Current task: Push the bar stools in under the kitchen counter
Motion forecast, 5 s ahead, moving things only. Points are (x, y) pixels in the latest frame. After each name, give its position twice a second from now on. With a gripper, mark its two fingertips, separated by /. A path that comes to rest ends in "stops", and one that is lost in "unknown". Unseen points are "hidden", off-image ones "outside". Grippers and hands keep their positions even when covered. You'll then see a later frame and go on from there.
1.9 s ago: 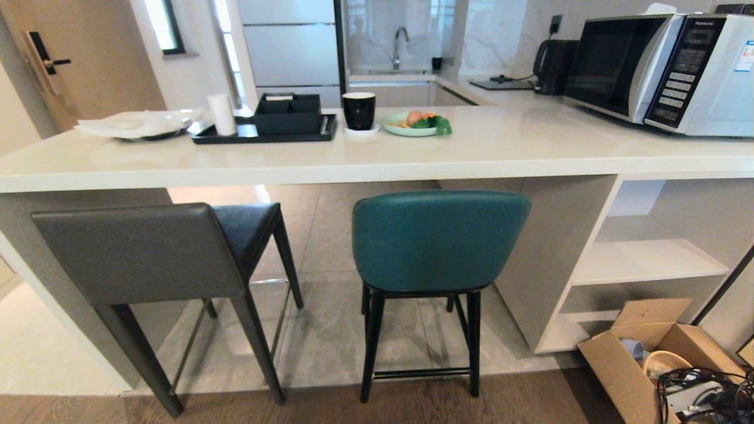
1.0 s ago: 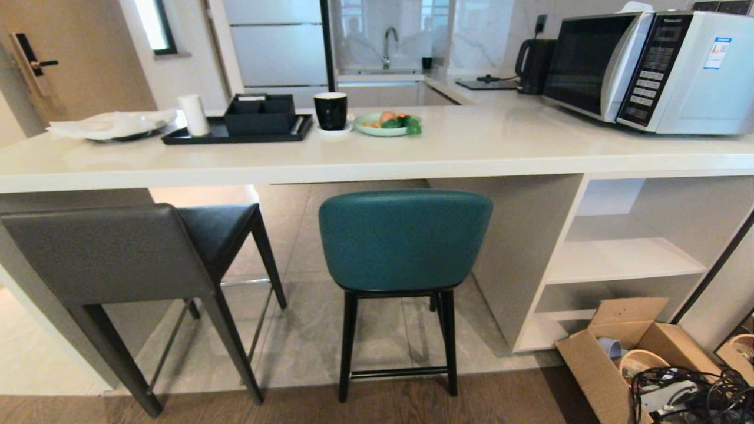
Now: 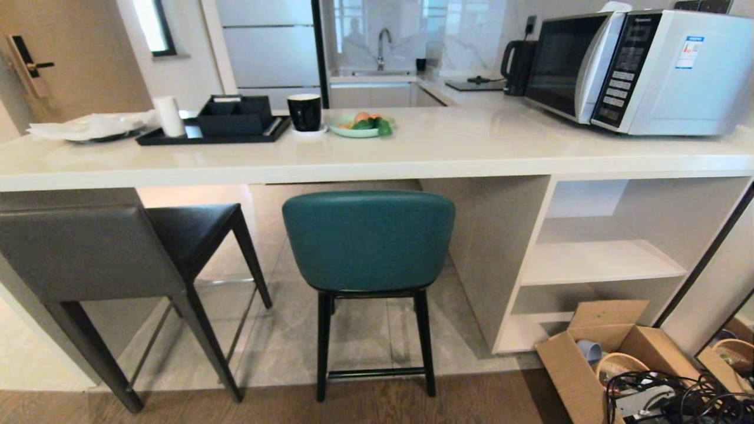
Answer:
teal padded bar stool: (371, 274) (371, 301) (370, 330) (370, 348) (370, 351) (370, 351) (370, 351) (370, 351) (370, 351) (370, 348) (371, 342)
robot's left gripper: outside outside outside outside outside (4, 396)/(7, 397) (134, 277)/(137, 277) (218, 296)/(220, 296) (234, 293)/(236, 294) (228, 265)/(230, 265) (247, 265)/(249, 265)
robot's right gripper: outside outside outside outside outside outside (642, 276)/(643, 276) (547, 304)/(548, 304) (516, 299)/(516, 299) (503, 274)/(504, 274) (504, 277)/(504, 277)

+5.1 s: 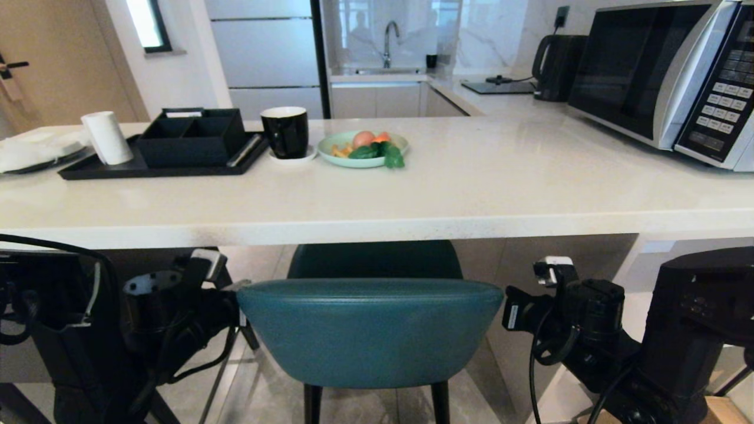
robot's left gripper: (251, 277)/(252, 277) (257, 287)/(259, 287) (249, 292)/(251, 292) (257, 265)/(258, 265) (260, 251)/(261, 251) (275, 247)/(276, 247) (280, 254)/(281, 254) (280, 255)/(281, 255) (282, 263)/(284, 263) (289, 267)/(290, 267) (295, 268)/(296, 269)
robot's right gripper: (505, 284)/(506, 284) (503, 291)/(503, 291) (504, 293)/(505, 293) (496, 280)/(497, 280) (493, 259)/(494, 259) (485, 252)/(486, 252) (474, 257)/(474, 257) (473, 265)/(474, 265) (475, 278)/(476, 278) stops

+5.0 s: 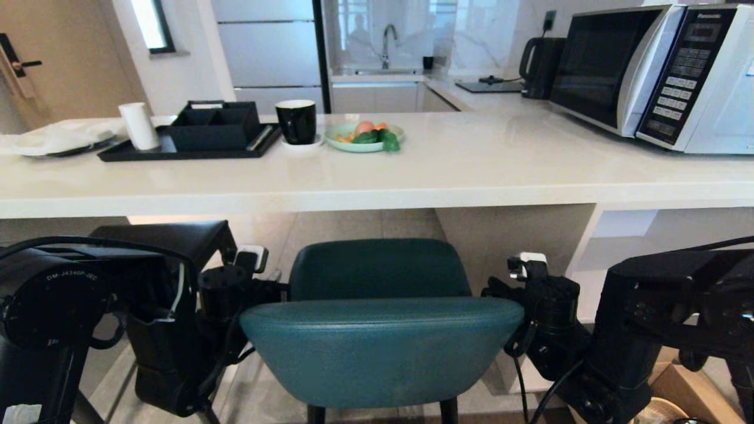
robot's left gripper: (295, 268)/(296, 269) (293, 269)/(295, 269) (288, 273)/(289, 273) (285, 280)/(287, 280) (291, 275)/(292, 275) (291, 273)/(293, 273) (291, 270)/(293, 270) (261, 246)/(262, 246) (230, 242)/(232, 242) (174, 225)/(176, 225) (47, 204)/(50, 204)
robot's right gripper: (473, 277)/(474, 277) (475, 277)/(476, 276) (468, 287)/(469, 287) (467, 280)/(468, 279) (467, 281)/(468, 281) (467, 280)/(468, 280) (468, 277)/(469, 277) (504, 241)/(505, 241) (531, 237)/(532, 238) (609, 218)/(610, 218) outside

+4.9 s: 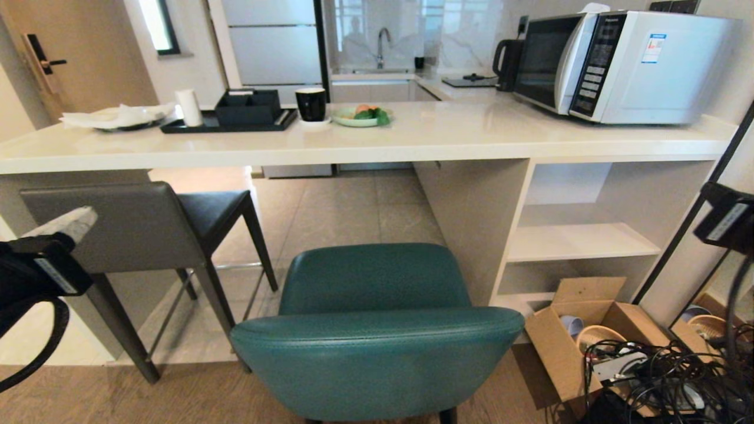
teal padded bar stool: (378, 352) (378, 352) (378, 352) (378, 352) (378, 352) (378, 352) (378, 350) (377, 340) (376, 336) (394, 336) (451, 336)
robot's left gripper: (93, 202)/(96, 202) outside outside outside outside stops
robot's right gripper: (701, 180)/(702, 180) outside outside outside outside outside stops

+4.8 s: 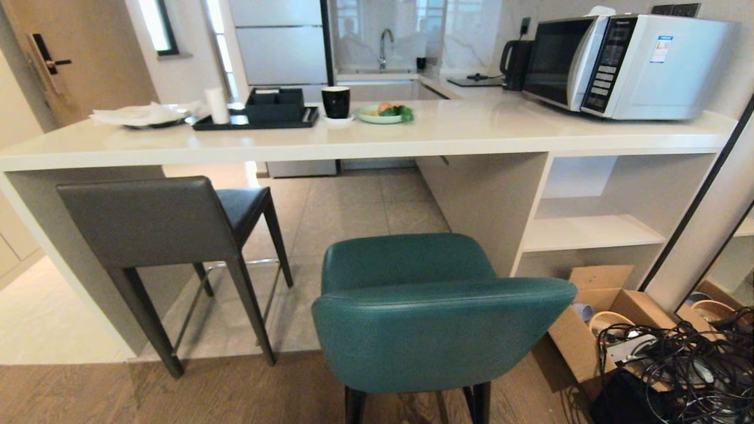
teal padded bar stool: (429, 336) (484, 337) (531, 337) (573, 337) (607, 336) (632, 332) (654, 326) (677, 324) (683, 326) (709, 355) (722, 369)

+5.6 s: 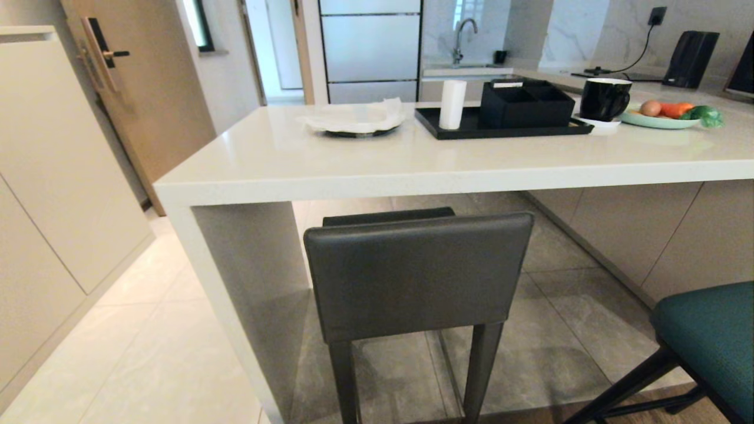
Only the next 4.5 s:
teal padded bar stool: (736, 384) (739, 375) (742, 366) (745, 370) stops
robot's left gripper: outside outside outside outside outside outside (63, 290)/(116, 321) (150, 289)/(174, 338) (214, 285)/(225, 341) (240, 266)/(252, 308)
robot's right gripper: outside outside outside outside outside outside (742, 335)/outside (654, 342)/(695, 312) (667, 276)/(700, 251) (628, 315)/(624, 279)

